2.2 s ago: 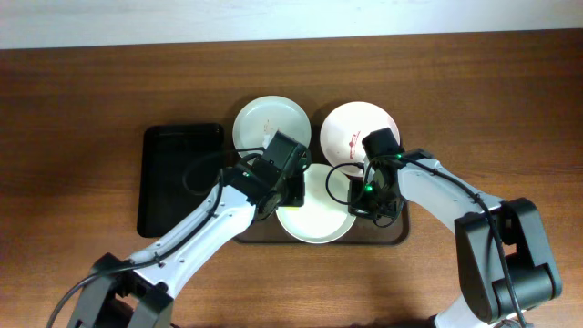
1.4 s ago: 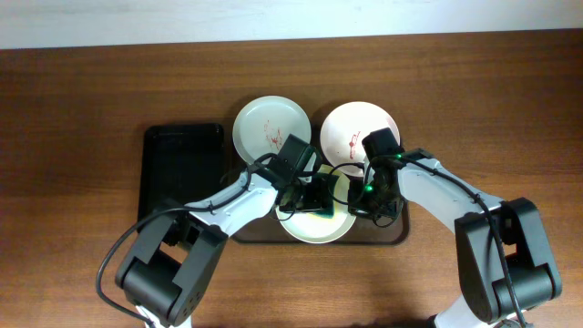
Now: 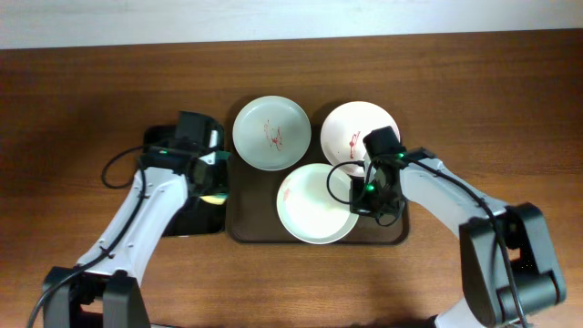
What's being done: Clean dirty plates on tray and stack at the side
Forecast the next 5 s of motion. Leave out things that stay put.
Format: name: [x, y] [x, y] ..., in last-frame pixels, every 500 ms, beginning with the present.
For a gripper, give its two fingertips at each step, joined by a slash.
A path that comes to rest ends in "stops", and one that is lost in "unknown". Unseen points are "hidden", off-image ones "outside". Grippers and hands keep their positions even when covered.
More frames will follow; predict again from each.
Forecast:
cream white plate: [317, 203] [333, 188] [349, 173] [345, 158] [344, 158] [342, 158] [342, 158] [342, 158] [342, 158] [346, 158] [354, 152]
yellow and green sponge: [214, 179] [208, 184] [202, 190] [204, 190] [195, 189] [193, 188] [195, 186] stops
robot's left gripper: [215, 183]/[215, 183] [203, 187]/[203, 187] [192, 192]/[213, 194] [193, 189]/[217, 191] [179, 175]/[213, 177] [182, 171]/[216, 173] [199, 177]/[199, 177] [173, 184]/[210, 182] [195, 197]/[195, 197] [178, 197]/[214, 194] [178, 197]/[214, 193]
robot's right gripper: [356, 211]/[356, 211] [388, 184]/[388, 184] [383, 163]/[383, 163] [380, 153]/[380, 153] [379, 154]/[379, 154] [375, 156]/[376, 156] [375, 157]/[375, 157] [375, 157]/[375, 157] [375, 157]/[375, 157] [383, 153]/[383, 153] [385, 147]/[385, 147]

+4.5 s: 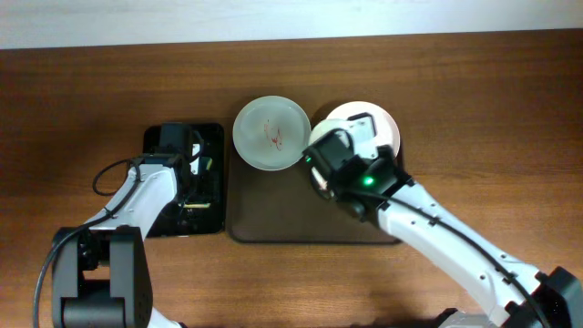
cream white plate: [346, 158] [354, 152] [384, 145] [476, 138] [470, 155] [465, 168] stops
pale green plate: [271, 133] [271, 133] [271, 133] [271, 133] [271, 133] [271, 133] [271, 133] [271, 133] [280, 156] [288, 179] [293, 193]
robot's left gripper: [178, 197]/[214, 194] [178, 197]/[214, 193] [178, 196]/[214, 193] [178, 196]/[214, 193] [178, 196]/[214, 193] [178, 196]/[214, 193] [197, 193]/[197, 193] [182, 194]/[211, 191] [182, 194]/[211, 192] [181, 194]/[212, 191] [173, 179]/[210, 176]
robot's right gripper: [383, 153]/[383, 153] [385, 147]/[385, 147] [424, 144]/[424, 144] [513, 170]/[513, 170] [484, 166]/[501, 185] [382, 151]/[402, 156] [324, 100]/[350, 92] [294, 113]/[315, 106] [295, 131]/[305, 128] [322, 168]/[322, 168] [331, 183]/[331, 183]

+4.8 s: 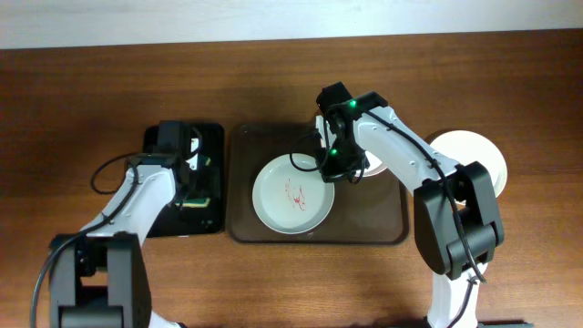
pale green plate: [293, 193] [293, 194] [293, 195] [293, 195] [293, 195] [293, 195] [293, 195] [293, 195] [292, 195] [289, 196] [286, 202]
yellow and green sponge: [196, 183] [196, 185] [196, 187] [196, 188] [197, 191] [200, 184] [204, 176] [257, 166] [290, 180] [300, 188] [300, 197]
robot's left gripper: [177, 190]/[214, 187] [178, 177]/[208, 174] [195, 181]/[195, 181] [193, 176]/[193, 176] [197, 187]/[197, 187] [198, 170]/[198, 170] [199, 170]/[199, 170] [256, 163]/[256, 163] [296, 177]/[296, 177] [301, 184]/[301, 184] [299, 194]/[299, 194]

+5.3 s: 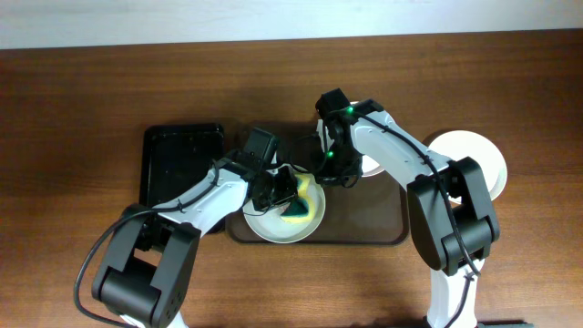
pale green plate: [284, 203] [284, 203] [279, 203] [279, 203] [279, 203] [280, 203] [280, 202] [281, 200] [298, 184] [325, 158] [342, 144]
yellow and green sponge: [297, 199] [297, 199] [287, 199] [285, 204] [287, 211] [289, 210] [277, 203] [238, 188] [206, 185] [200, 197] [200, 197]
robot's left gripper: [295, 198]/[295, 198] [294, 198]/[294, 198] [287, 200]/[287, 200] [266, 197]/[266, 197] [280, 208]/[280, 208] [289, 207]/[289, 207] [274, 201]/[274, 201] [234, 175]/[234, 175] [196, 180]/[196, 180] [199, 190]/[199, 190] [199, 190]/[199, 190]
robot's right gripper: [321, 185]/[322, 185] [318, 193]/[328, 192] [317, 199]/[317, 199] [315, 200]/[315, 200] [316, 200]/[316, 200] [316, 200]/[317, 200] [316, 200]/[317, 200] [316, 199]/[316, 199] [339, 173]/[339, 173] [356, 143]/[356, 143] [355, 132]/[356, 132]

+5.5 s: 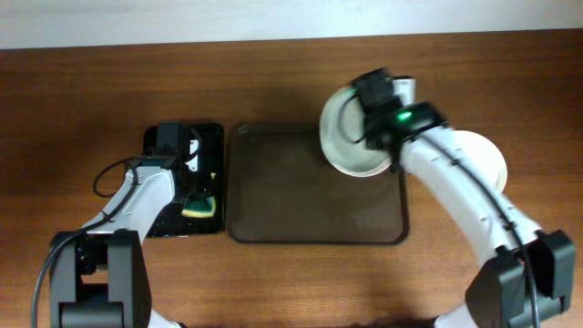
pale green plate: [359, 130] [394, 142] [429, 155] [465, 167] stops
pale pink plate: [360, 138] [360, 138] [360, 138] [360, 138] [357, 140] [340, 157] [317, 173] stops
yellow and green sponge: [200, 197] [200, 197] [200, 197] [200, 197] [200, 197] [200, 197] [198, 187] [200, 186] [199, 182] [198, 185] [198, 178]
robot's left gripper: [199, 190]/[199, 190] [199, 190]/[199, 190] [199, 190]/[199, 190] [199, 190]/[199, 190] [199, 190]/[199, 190] [199, 190]/[199, 190] [190, 175]/[210, 173] [194, 184]/[208, 182] [186, 179]/[211, 176] [190, 188]/[210, 186] [199, 185]/[199, 185]
robot's right gripper: [400, 131]/[401, 131] [501, 156]/[501, 156] [498, 180]/[511, 196] [423, 146]/[442, 156] [384, 156]/[399, 160] [374, 172]/[375, 172] [350, 181]/[350, 181] stops

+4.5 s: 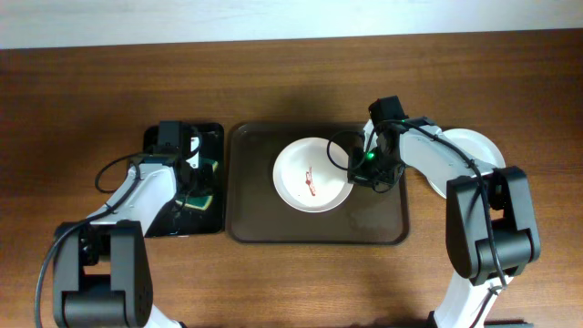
yellow and green sponge: [198, 185] [198, 178] [196, 171] [194, 165] [186, 142] [182, 129] [182, 129] [190, 143] [211, 178] [215, 178] [223, 162]
robot's left gripper: [190, 188]/[210, 186] [199, 185]/[199, 185] [192, 168]/[192, 168] [192, 167]/[192, 167] [184, 146]/[184, 146] [179, 139]/[179, 139] [179, 139]/[179, 139] [187, 153]/[187, 153] [213, 179]/[213, 179] [217, 181]/[217, 181] [215, 170]/[215, 170]

